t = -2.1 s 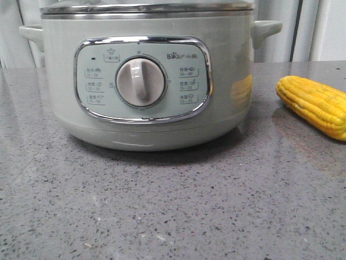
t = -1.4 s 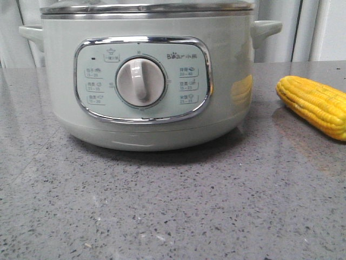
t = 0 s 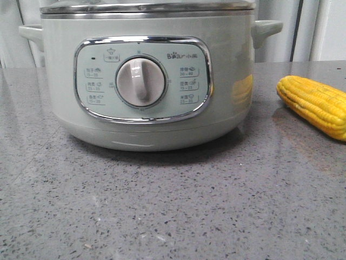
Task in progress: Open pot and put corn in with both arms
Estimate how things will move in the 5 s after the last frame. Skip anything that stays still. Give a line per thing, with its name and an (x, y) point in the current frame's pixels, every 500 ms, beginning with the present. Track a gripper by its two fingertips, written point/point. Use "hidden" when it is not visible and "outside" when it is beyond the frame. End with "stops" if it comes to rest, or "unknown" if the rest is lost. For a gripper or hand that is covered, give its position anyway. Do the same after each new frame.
glass pot lid: (147, 5) (147, 5) (147, 5) (147, 5) (147, 5) (147, 5) (147, 5) (146, 5) (139, 4) hidden hidden
pale green electric pot: (148, 78) (148, 78) (148, 78) (148, 78) (148, 78) (148, 78) (148, 78) (147, 77) (142, 75) stops

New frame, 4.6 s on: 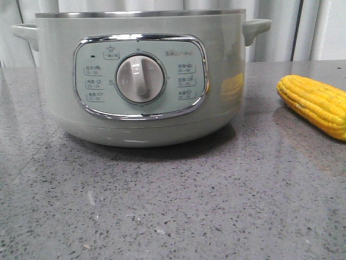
glass pot lid: hidden hidden hidden hidden (7, 82) (12, 110) (16, 122) (19, 133) stops
yellow corn cob: (317, 106) (318, 104) (320, 98) (321, 93) hidden hidden hidden (189, 9) hidden hidden hidden
right gripper: outside (310, 113)/(336, 97) (320, 114)/(341, 98) (328, 115)/(345, 99) outside outside outside (161, 26)/(199, 23) (151, 23)/(194, 22) outside outside

